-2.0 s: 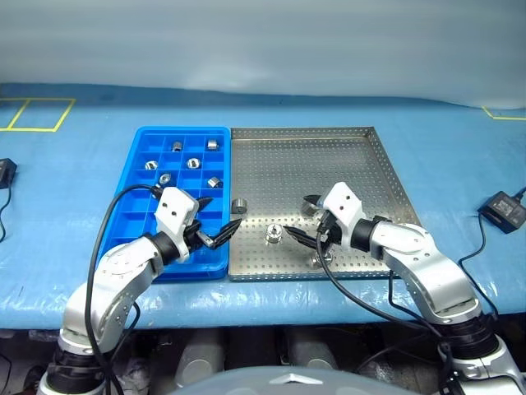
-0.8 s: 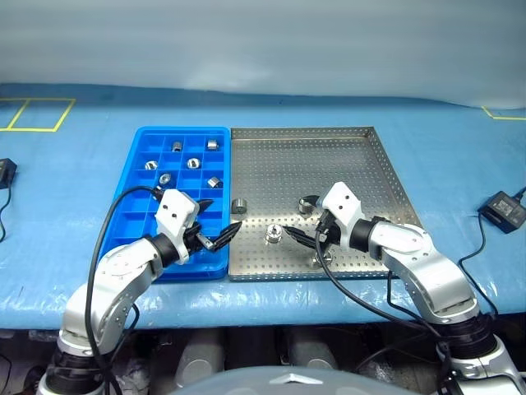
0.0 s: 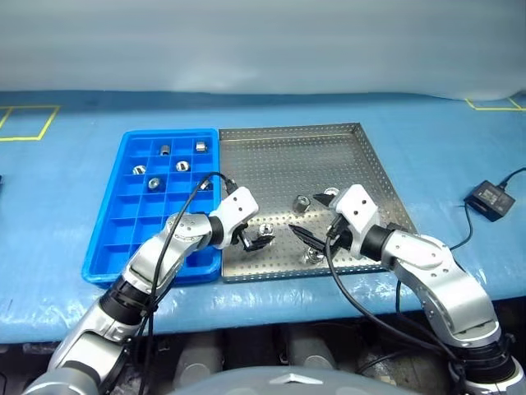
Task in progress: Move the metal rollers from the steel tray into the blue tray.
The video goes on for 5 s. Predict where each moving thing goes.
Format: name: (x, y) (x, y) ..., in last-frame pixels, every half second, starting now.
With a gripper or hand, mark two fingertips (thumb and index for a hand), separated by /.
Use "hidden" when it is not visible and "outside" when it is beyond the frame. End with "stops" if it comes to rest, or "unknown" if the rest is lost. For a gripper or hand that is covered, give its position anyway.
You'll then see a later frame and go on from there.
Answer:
metal roller: (265, 231) (261, 231) (257, 223) (185, 208) (139, 196) hidden hidden hidden hidden (138, 202) (137, 203)
metal roller: hidden (225, 207) hidden hidden (243, 205) (241, 205) (233, 206) (234, 205) (238, 204) (238, 202) (234, 197)
metal roller: (315, 254) (309, 252) (307, 251) (319, 256) (325, 259) (323, 258) (317, 254) stops
metal roller: (331, 196) (325, 194) (322, 193) (339, 199) (347, 201) (345, 199) (335, 196) stops
left gripper: (255, 216)/(275, 237) (258, 222)/(269, 239) (255, 213)/(266, 226) (180, 202)/(195, 210) (132, 193)/(149, 196) (162, 165)/(188, 171) (202, 171)/(227, 187) (179, 188)/(206, 204) (169, 198)/(196, 215) (182, 198)/(208, 214) (197, 191)/(223, 204)
right gripper: (312, 196)/(288, 225) (315, 195)/(289, 223) (306, 200)/(282, 229) (284, 202)/(264, 233) (275, 205)/(257, 235) (282, 203)/(262, 232) (286, 200)/(265, 229) (259, 198)/(242, 225) (244, 194)/(230, 217) (241, 194)/(231, 207) (239, 189)/(225, 203)
human hand: outside outside outside outside outside outside (511, 387)/(503, 380) (488, 322)/(481, 326) (495, 283)/(495, 288) (508, 277)/(505, 279) (497, 275)/(494, 278)

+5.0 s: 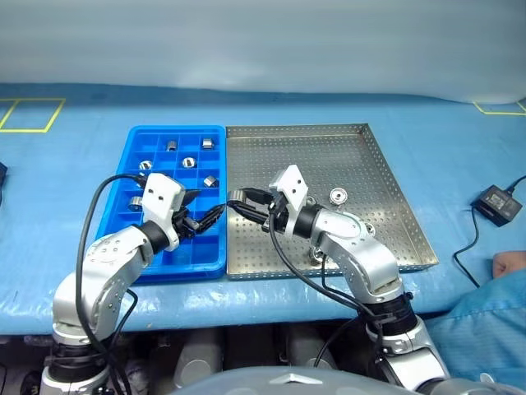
metal roller: (136, 203) (143, 199) (145, 197) hidden (127, 207) (120, 211) (118, 211) (119, 211) (122, 209) (121, 211) hidden
metal roller: (236, 197) (202, 195) (188, 198) (186, 198) (171, 203) (166, 205) (164, 207) (164, 206) (168, 205) (168, 205) (175, 203)
metal roller: (308, 203) (313, 205) (315, 206) (314, 206) (300, 203) (297, 204) (271, 236) (262, 244) (264, 242) (248, 232) (178, 217)
metal roller: (338, 197) (343, 199) (346, 201) (351, 203) hidden hidden (321, 191) (322, 191) (324, 192) (323, 191) (331, 194)
metal roller: (365, 231) (369, 235) (372, 236) (376, 239) hidden (350, 224) hidden (350, 222) (352, 223) (352, 223) (358, 227)
left gripper: (201, 190)/(226, 204) (146, 201)/(174, 209) (132, 207)/(160, 214) (190, 191)/(215, 204) (261, 184)/(279, 206) (269, 186)/(287, 205) (266, 187)/(283, 207) (272, 203)/(286, 227) (271, 225)/(283, 249) (253, 223)/(264, 235) (175, 208)/(197, 216)
right gripper: (241, 189)/(227, 203) (207, 186)/(195, 200) (195, 180)/(183, 197) (232, 163)/(219, 182) (286, 189)/(271, 209) (285, 210)/(270, 229) (285, 215)/(270, 234) (290, 213)/(276, 232) (288, 210)/(273, 229) (289, 209)/(274, 228) (271, 212)/(258, 231)
human hand: (497, 275)/(494, 277) (499, 282)/(496, 285) (500, 286)/(497, 288) (477, 268)/(471, 269) (396, 218)/(384, 213) (314, 210)/(302, 202) (305, 235)/(298, 226) (458, 246)/(447, 242) (485, 251)/(482, 254) (485, 251)/(482, 253) (493, 260)/(489, 263)

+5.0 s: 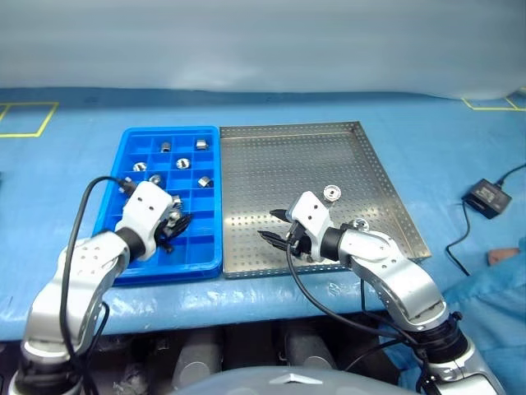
metal roller: hidden hidden hidden (141, 200) (120, 211) (108, 219) (99, 225) (98, 226) (97, 228) (97, 228) hidden
metal roller: (175, 202) (214, 201) (252, 200) (282, 198) hidden (251, 196) (248, 196) (247, 196) (246, 197) hidden (276, 197)
metal roller: (173, 216) hidden hidden hidden (103, 273) (96, 280) (89, 288) (89, 289) (88, 291) (88, 291) hidden
metal roller: (313, 253) (316, 255) (320, 256) (321, 255) (308, 248) (306, 246) (307, 245) (305, 245) (302, 242) (265, 204) (188, 203)
metal roller: (331, 194) (336, 195) (340, 197) (342, 196) (323, 191) (311, 188) (304, 185) (303, 185) (302, 185) (302, 185) (335, 194)
metal roller: (358, 227) hidden hidden hidden hidden (334, 216) (331, 214) (330, 214) (329, 213) (329, 213) (362, 228)
left gripper: (170, 207)/(192, 215) (184, 202)/(208, 213) (197, 196)/(223, 212) (226, 194)/(251, 215) (272, 213)/(289, 237) (291, 219)/(309, 245) (297, 218)/(314, 243) (302, 224)/(316, 245) (311, 228)/(316, 238) (269, 188)/(275, 197) (183, 191)/(195, 200)
right gripper: (270, 212)/(257, 231) (276, 209)/(262, 227) (282, 205)/(267, 222) (295, 203)/(279, 221) (320, 211)/(303, 227) (328, 214)/(311, 229) (331, 214)/(313, 228) (329, 214)/(311, 227) (328, 211)/(310, 224) (323, 206)/(305, 221) (277, 209)/(264, 225)
human hand: (493, 261)/(490, 264) (419, 239)/(415, 237) (344, 217)/(340, 211) (298, 188)/(288, 182) (451, 232)/(446, 234) (472, 233)/(468, 236) (462, 225)/(458, 228) (461, 224)/(457, 227) (459, 222)/(455, 225) (460, 223)/(456, 226) (501, 259)/(496, 262)

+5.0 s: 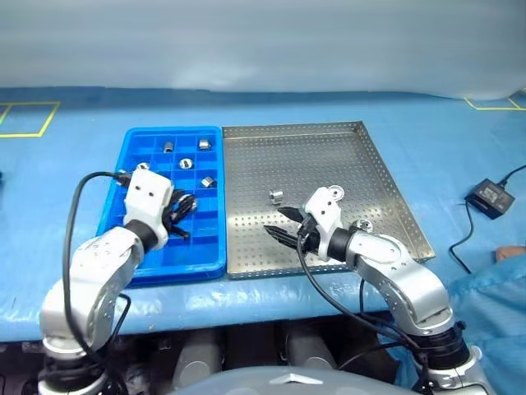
metal roller: (276, 197) (280, 197) (280, 197) (279, 197) (284, 194) (222, 178) (196, 187) (189, 191) hidden hidden hidden
metal roller: (188, 203) (167, 218) hidden hidden hidden (155, 228) (159, 226) (159, 225) (155, 227) (150, 230) (150, 230)
metal roller: (335, 194) (339, 196) (339, 195) (337, 194) (339, 195) (338, 196) (343, 199) (345, 200) hidden hidden hidden
metal roller: (362, 228) (367, 230) hidden hidden (367, 230) (366, 230) (369, 234) (371, 235) hidden hidden hidden
left gripper: (183, 191)/(195, 200) (161, 207)/(174, 214) (168, 202)/(186, 209) (191, 187)/(217, 197) (180, 198)/(205, 207) (159, 219)/(184, 227) (152, 220)/(180, 227) (163, 214)/(191, 221) (193, 199)/(219, 208) (208, 194)/(233, 205) (207, 197)/(231, 208)
right gripper: (277, 209)/(264, 225) (280, 206)/(267, 223) (284, 194)/(270, 208) (289, 176)/(271, 186) (288, 184)/(277, 194) (226, 168)/(210, 183) (199, 177)/(185, 193) (222, 174)/(204, 193) (289, 174)/(267, 186) (324, 178)/(302, 186) (332, 180)/(310, 186)
human hand: (501, 259)/(496, 262) (506, 264)/(502, 266) (506, 263)/(502, 264) (503, 259)/(500, 261) (505, 261)/(501, 263) (505, 260)/(501, 262) (511, 268)/(507, 270) (511, 270)/(506, 272) (504, 266)/(497, 270) (446, 230)/(433, 228) (364, 197)/(352, 192)

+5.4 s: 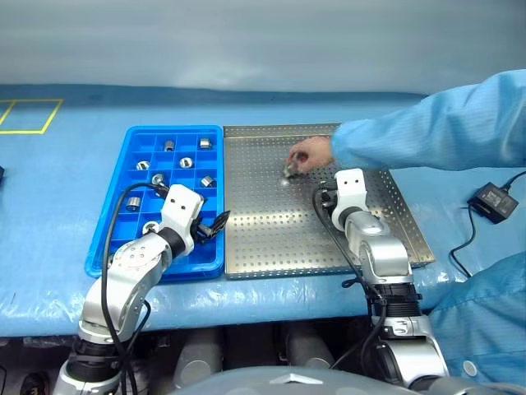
metal roller: (150, 230) (150, 230) (150, 230) (151, 230) (152, 229) (155, 228) (159, 226) (162, 225) hidden (150, 230) (149, 231)
metal roller: (291, 169) (273, 207) (274, 209) (276, 209) (266, 211) (209, 227) (194, 236) (190, 245) hidden hidden hidden
metal roller: hidden hidden (362, 230) (363, 230) (363, 231) (365, 232) (368, 234) (371, 236) hidden hidden (355, 226)
left gripper: (206, 198)/(230, 211) (206, 198)/(229, 211) (204, 199)/(228, 212) (203, 201)/(227, 214) (193, 204)/(216, 217) (149, 205)/(170, 215) (146, 201)/(169, 211) (155, 195)/(180, 207) (204, 199)/(226, 217) (227, 205)/(247, 225) (221, 208)/(240, 227)
right gripper: (338, 181)/(316, 186) (323, 182)/(301, 192) (291, 194)/(266, 207) (283, 198)/(263, 207) (271, 201)/(255, 208) (214, 217)/(196, 230) (208, 204)/(189, 222) (214, 185)/(195, 206) (304, 191)/(287, 205) (351, 206)/(334, 221) (352, 210)/(339, 223)
human hand: (298, 170)/(288, 163) (383, 171)/(369, 164) outside outside outside outside outside outside (523, 292)/(519, 300) outside outside

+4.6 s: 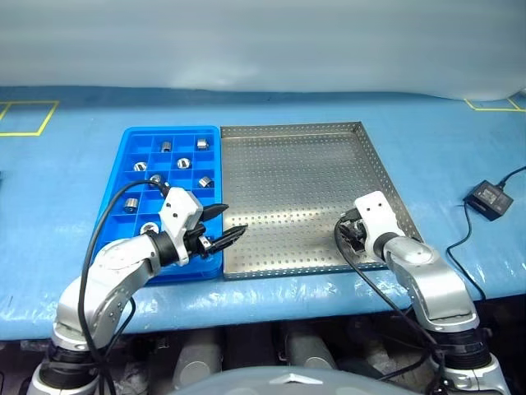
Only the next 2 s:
metal roller: (131, 205) (130, 206) (135, 202) (143, 198) hidden
metal roller: (150, 230) (149, 231) (153, 229) (160, 225) hidden
metal roller: hidden (355, 226) (225, 212) (210, 219) (214, 222)
left gripper: (229, 206)/(248, 225) (219, 208)/(238, 227) (150, 219)/(175, 233) (156, 221)/(181, 237) (178, 201)/(203, 214)
right gripper: (355, 209)/(339, 225) (351, 210)/(339, 223) (226, 202)/(212, 216) (210, 202)/(193, 221) (273, 171)/(248, 191)

